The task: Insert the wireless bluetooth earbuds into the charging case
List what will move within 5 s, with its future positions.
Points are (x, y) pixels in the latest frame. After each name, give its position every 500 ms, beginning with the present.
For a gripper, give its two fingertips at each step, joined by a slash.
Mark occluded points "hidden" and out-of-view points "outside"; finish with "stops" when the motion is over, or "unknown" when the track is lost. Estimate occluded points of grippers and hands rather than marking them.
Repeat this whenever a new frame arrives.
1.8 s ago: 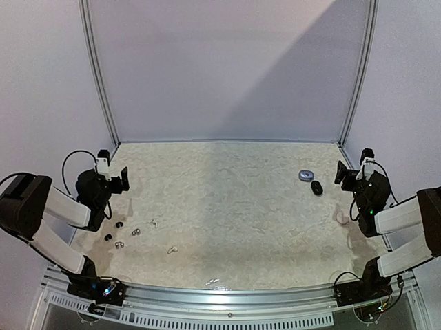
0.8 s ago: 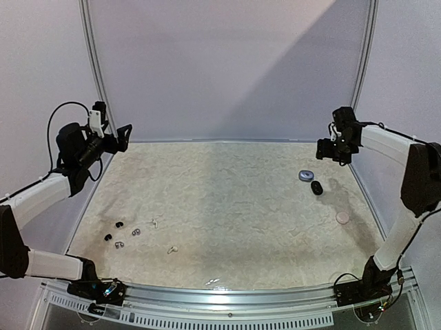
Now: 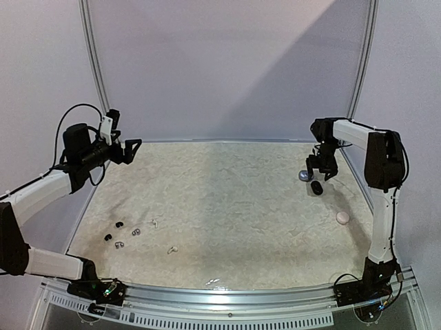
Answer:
robot's left gripper: (120, 133)/(141, 142) (121, 133)/(142, 143) (122, 127)/(143, 139) (122, 126)/(142, 139) (122, 125)/(142, 139) (122, 122)/(142, 136) (121, 116)/(142, 131) (120, 115)/(141, 129) stops
robot's right gripper: (310, 179)/(326, 179) (310, 188)/(326, 186) (303, 189)/(318, 183) (303, 174)/(319, 176) (320, 169)/(321, 170) (319, 177)/(322, 178) (311, 184)/(324, 194) (300, 193)/(314, 203) (308, 189)/(323, 200) (309, 183)/(324, 194) (309, 187)/(322, 197)

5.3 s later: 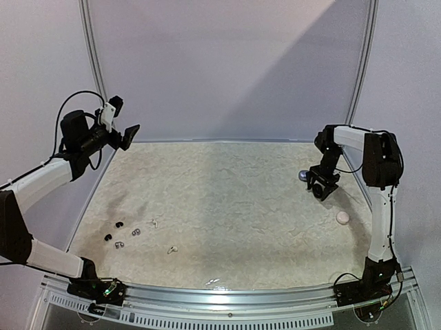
black charging case: (317, 190) (319, 192) (320, 193) (322, 194) (322, 194) (312, 183) (294, 160) (209, 119) (192, 115) hidden hidden
robot's left gripper: (118, 112)/(138, 127) (115, 111)/(135, 126) (112, 111)/(133, 126) (112, 111)/(133, 126) (111, 112)/(132, 127) (111, 113)/(132, 128) (118, 114)/(136, 125) (151, 106)/(160, 117) (169, 108)/(175, 117) (175, 106)/(179, 109) (172, 104)/(174, 106)
robot's right gripper: (310, 189)/(323, 200) (311, 190)/(321, 203) (317, 188)/(326, 203) (319, 181)/(327, 196) (318, 192)/(323, 201) (317, 192)/(321, 199) (294, 167)/(302, 174) (207, 123)/(218, 117) (185, 114)/(193, 101) (178, 120)/(184, 106) (176, 125)/(197, 93)

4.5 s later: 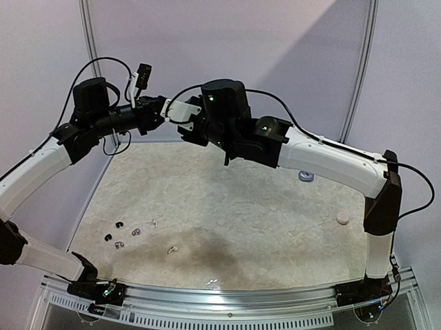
black charging case: hidden hidden (171, 134) (179, 156) (179, 155) (180, 156) (183, 157) (184, 146) (184, 144) (182, 143) (180, 142)
robot's left gripper: (176, 106)/(178, 108) (168, 101)/(170, 104) (168, 135)/(170, 142) (176, 159)/(177, 162) (176, 159)/(178, 162) (176, 159)/(178, 161) (171, 153)/(175, 161) (177, 150)/(180, 156) (180, 144)/(182, 146) (175, 128)/(177, 136) (174, 138)/(174, 144)
robot's right gripper: (179, 120)/(185, 106) (181, 126)/(202, 95) (197, 82)/(221, 71) (178, 142)/(193, 138) (179, 150)/(188, 150) (178, 155)/(183, 156) (186, 156)/(190, 157) (186, 145)/(189, 147) (185, 143)/(189, 145) (201, 138)/(214, 140) (197, 144)/(204, 125)

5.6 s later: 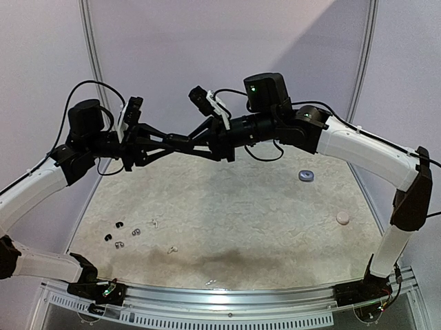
black charging case: (178, 142) (176, 143) (176, 139) (176, 135) (179, 138) (181, 136) (180, 131) (173, 118) (170, 104) (173, 101) (174, 99)
robot's left gripper: (174, 142)/(172, 148) (174, 136)/(172, 153) (174, 136)/(172, 147) (173, 135)/(172, 141) (174, 138)/(173, 145) (175, 139)/(174, 147) (175, 136)/(174, 143) (169, 121)/(168, 127) (166, 109)/(166, 115) (171, 107)/(171, 113) (170, 103)/(170, 109)
robot's right gripper: (184, 149)/(186, 142) (182, 150)/(183, 145) (182, 147)/(183, 142) (182, 143)/(183, 138) (180, 136)/(187, 124) (183, 130)/(191, 117) (184, 135)/(189, 125) (197, 138)/(202, 124) (186, 115)/(190, 106) (183, 113)/(184, 108) (182, 110)/(182, 106)

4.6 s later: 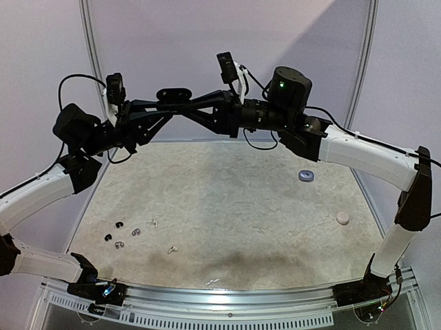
black charging case: (174, 101) (174, 98) (177, 113) (209, 106) (212, 124) (211, 129) (209, 133) (207, 137) stops
black earbud: (119, 224) (119, 224) (119, 224) (119, 224) (119, 224) (119, 224) (119, 224) (119, 224) (120, 226) (120, 226) (122, 211)
robot's left gripper: (171, 106)/(171, 112) (171, 103)/(171, 109) (174, 104)/(176, 129) (156, 148)/(161, 173) (121, 188)/(130, 201) (120, 204)/(126, 208) (114, 211)/(120, 215) (116, 217)/(120, 221) (117, 220)/(121, 224) (119, 225)/(121, 226) (121, 227)/(121, 228)
robot's right gripper: (183, 112)/(183, 108) (182, 110)/(183, 106) (186, 122)/(188, 118) (216, 116)/(219, 112) (219, 133)/(222, 129) (218, 139)/(221, 135) (216, 143)/(220, 138) (214, 145)/(217, 140) stops

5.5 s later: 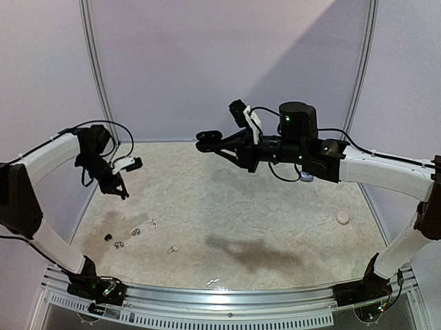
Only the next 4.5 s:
black charging case: (209, 142) (194, 145) (184, 144) stops
black earbud: (125, 197) (153, 134) (171, 139) (178, 142) (187, 147) (191, 141) (190, 143) (189, 144) hidden hidden
robot's left gripper: (126, 194)/(126, 195) (151, 130)/(151, 131) (170, 135)/(170, 137) (174, 140)/(174, 142) (184, 147)/(184, 149) (189, 140)/(189, 142) (185, 140)/(185, 142) (188, 144)/(188, 145) (190, 140)/(188, 153) (187, 125)/(186, 143)
robot's right gripper: (215, 150)/(219, 145) (205, 155)/(207, 148) (193, 154)/(194, 146) stops

